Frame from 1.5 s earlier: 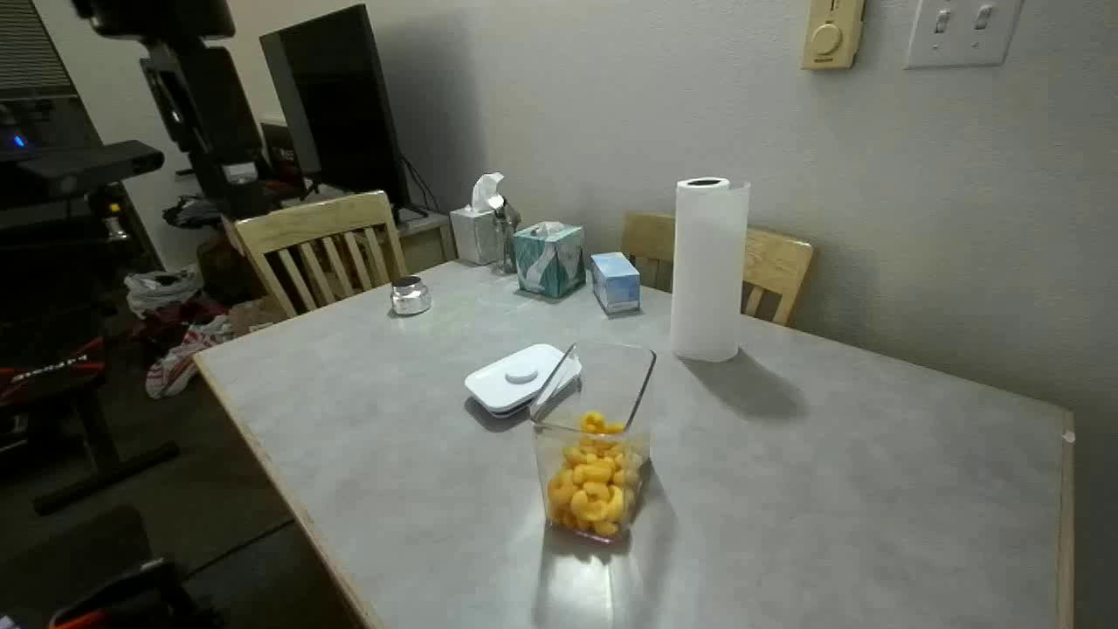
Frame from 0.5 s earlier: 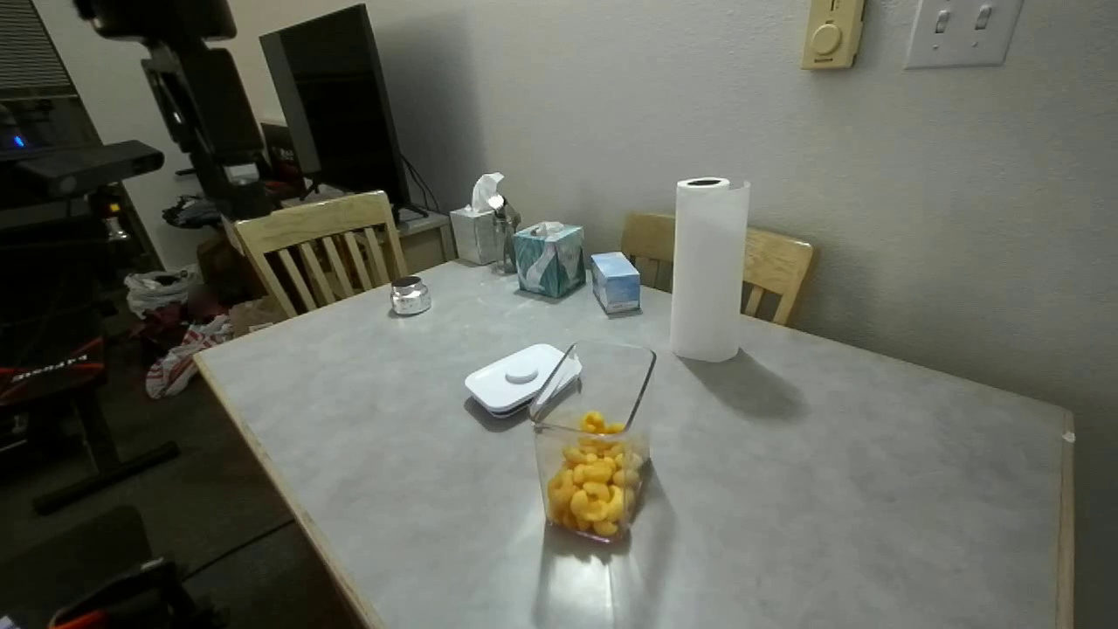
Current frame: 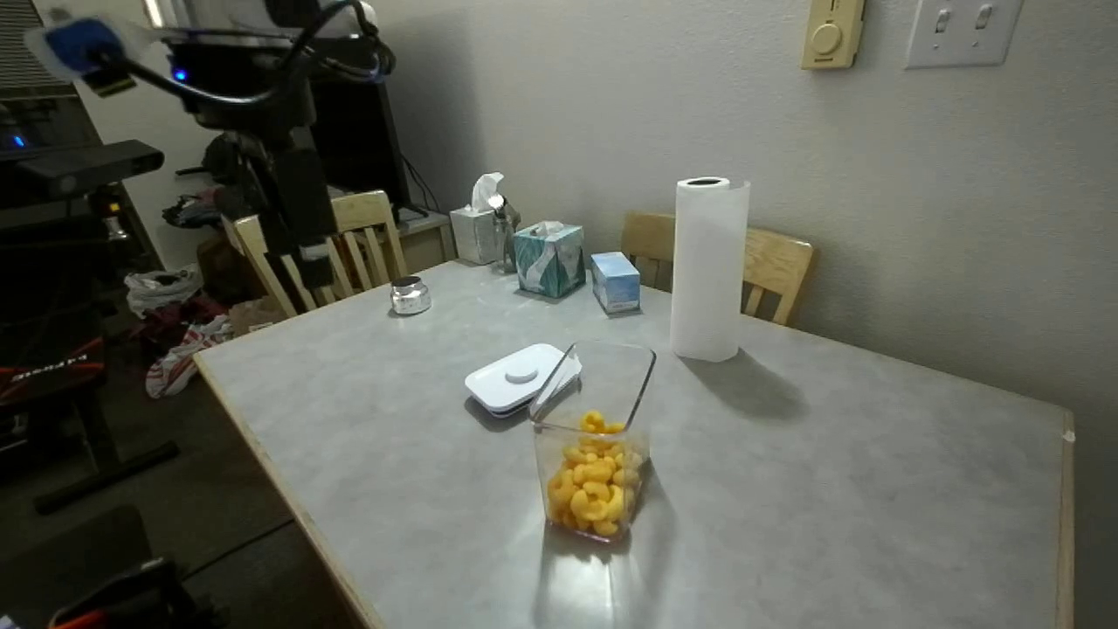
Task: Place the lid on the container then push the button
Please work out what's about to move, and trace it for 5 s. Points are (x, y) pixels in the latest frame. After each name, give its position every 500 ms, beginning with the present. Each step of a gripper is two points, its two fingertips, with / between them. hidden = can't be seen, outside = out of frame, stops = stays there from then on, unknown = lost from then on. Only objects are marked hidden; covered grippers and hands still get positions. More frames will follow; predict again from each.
gripper: (323, 282)/(286, 254) (371, 343)/(328, 307) (391, 334)/(347, 300) (481, 323)/(434, 298) (515, 328)/(466, 305) (513, 324)/(463, 302) (515, 323)/(466, 302) (496, 331)/(449, 312) (510, 355)/(467, 334) (546, 339)/(502, 319) (549, 349)/(507, 329)

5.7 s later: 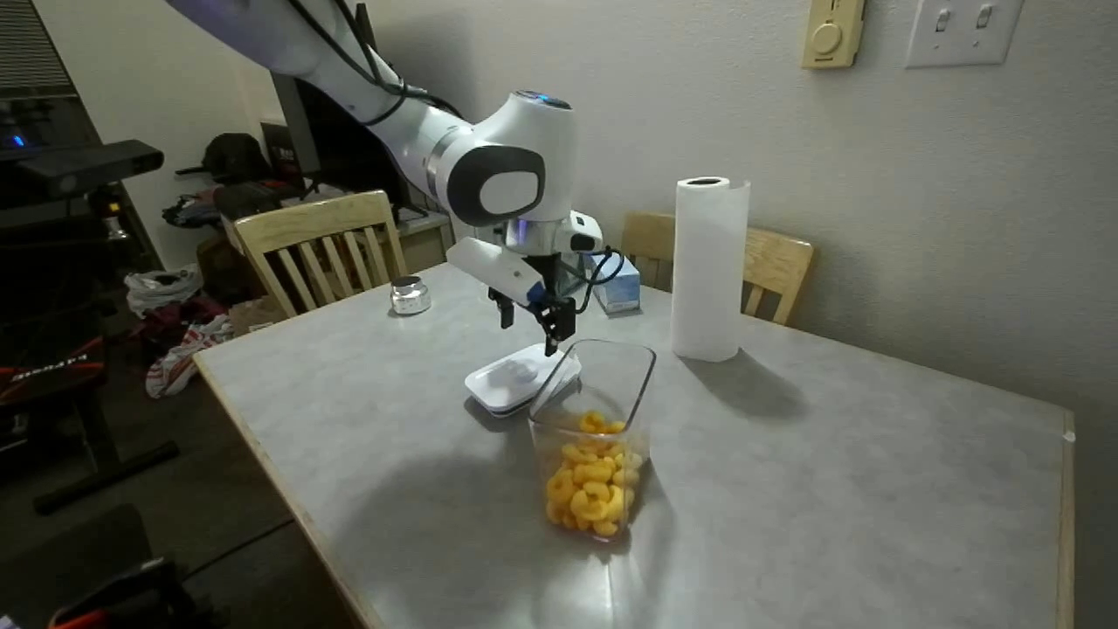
white lid with push button: (522, 379) (522, 379) (522, 380) (520, 380) (517, 376) (514, 371) (525, 359) (538, 346) (550, 334) (563, 300) (565, 277)
gripper: (549, 353)/(508, 329) (534, 364)/(494, 337) (532, 386)/(494, 358) (534, 379)/(496, 353) (533, 375)/(499, 352) (528, 370)/(507, 355) (524, 370)/(510, 353) (533, 369)/(517, 353) (568, 330)/(545, 318) (591, 287)/(562, 278) (588, 263)/(554, 256)

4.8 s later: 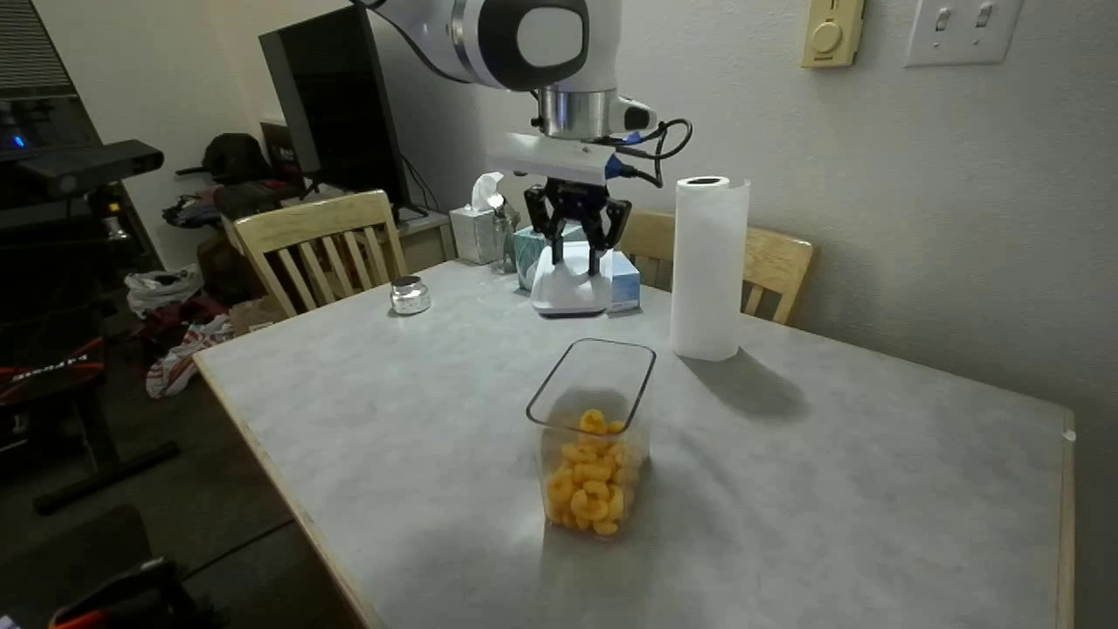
white lid with push button: (571, 280) (555, 274) (538, 268) (536, 284) (581, 312) (597, 330) (598, 346) (588, 373) (579, 391) (574, 402) (573, 402)
clear container of yellow snacks: (592, 442) (592, 442) (592, 442) (592, 442) (592, 442) (592, 442) (592, 442) (590, 444) (579, 453) stops
gripper: (593, 273)/(561, 266) (580, 252)/(545, 246) (563, 257)/(527, 249) (563, 271)/(524, 263) (610, 300)/(567, 291) (633, 325)/(592, 311) (629, 335)/(589, 317) (614, 367)/(574, 346) (611, 386)/(570, 364) (614, 397)/(561, 368) (628, 394)/(555, 358)

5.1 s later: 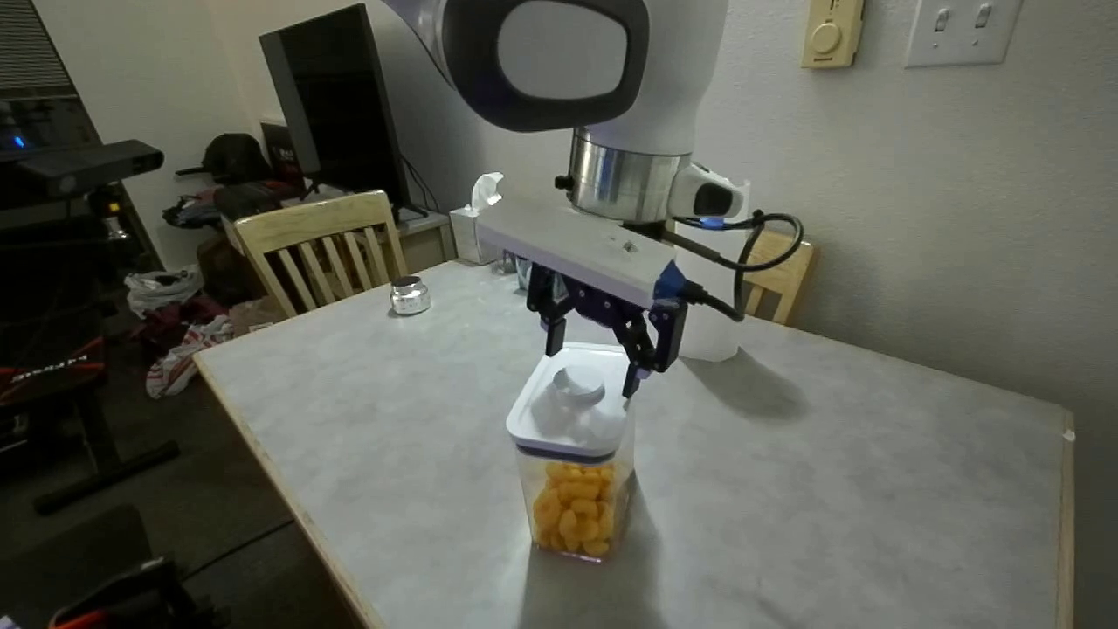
gripper: (629, 394)/(556, 359) (616, 388)/(580, 372) (591, 395)/(590, 395) (593, 406)/(593, 406) (597, 405)/(596, 405) (602, 395)/(601, 395) (603, 377)/(602, 377) (601, 375)/(601, 375) (595, 369)/(594, 369) stops

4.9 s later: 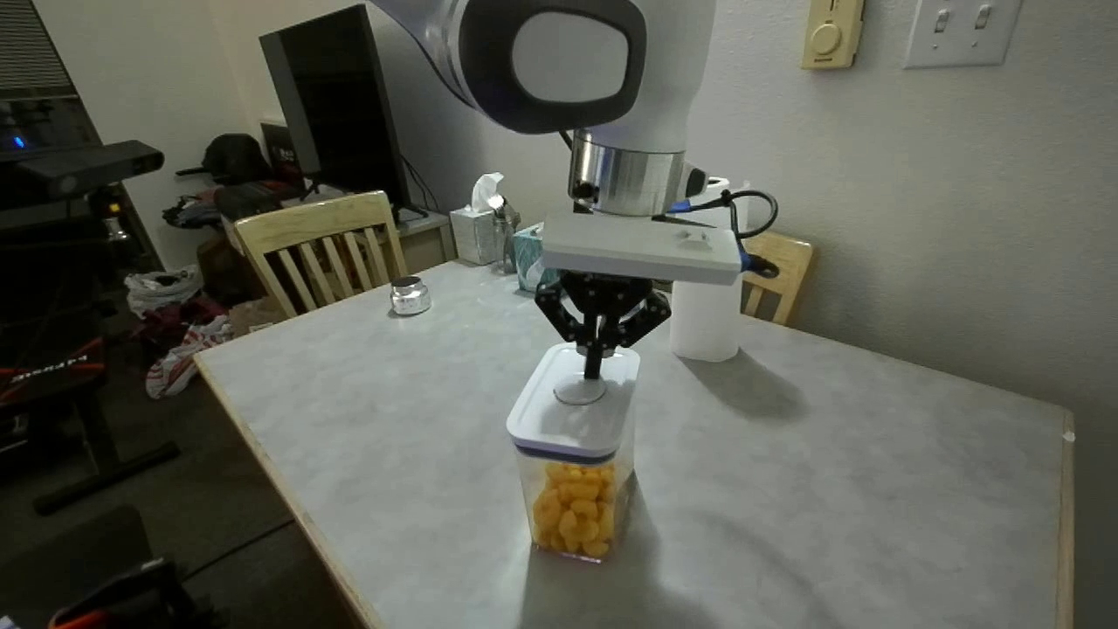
white lid with push button: (573, 402) (573, 402) (573, 402) (570, 403) (568, 404) (566, 405) (566, 405) (566, 405) (566, 405) (584, 404) (603, 402)
clear container of yellow snacks: (575, 460) (575, 460) (575, 460) (572, 461) (570, 462) (568, 463) (568, 463) (568, 463) (568, 463) (585, 460) (603, 458)
gripper: (592, 376)/(591, 376) (593, 378)/(592, 378) (593, 377)/(592, 377) (592, 377)/(591, 377) (589, 379)/(566, 375) (611, 371)/(556, 361) (600, 345)/(575, 342) (576, 339)/(575, 339) (545, 390)/(544, 389) (561, 396)/(560, 396) (583, 391)/(582, 391)

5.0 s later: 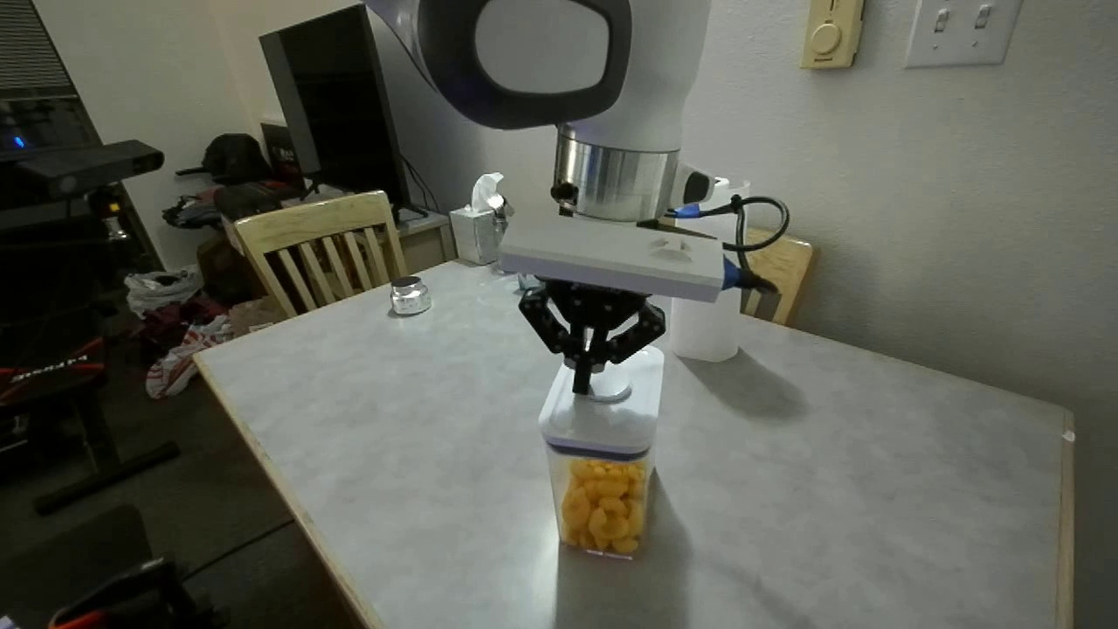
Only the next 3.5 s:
gripper: (583, 391)/(582, 391) (594, 382)/(593, 382) (603, 382)/(602, 382) (604, 394)/(603, 394) (616, 380)/(615, 380) (644, 340)/(619, 341) (667, 331)/(592, 333) (660, 341)/(569, 342)

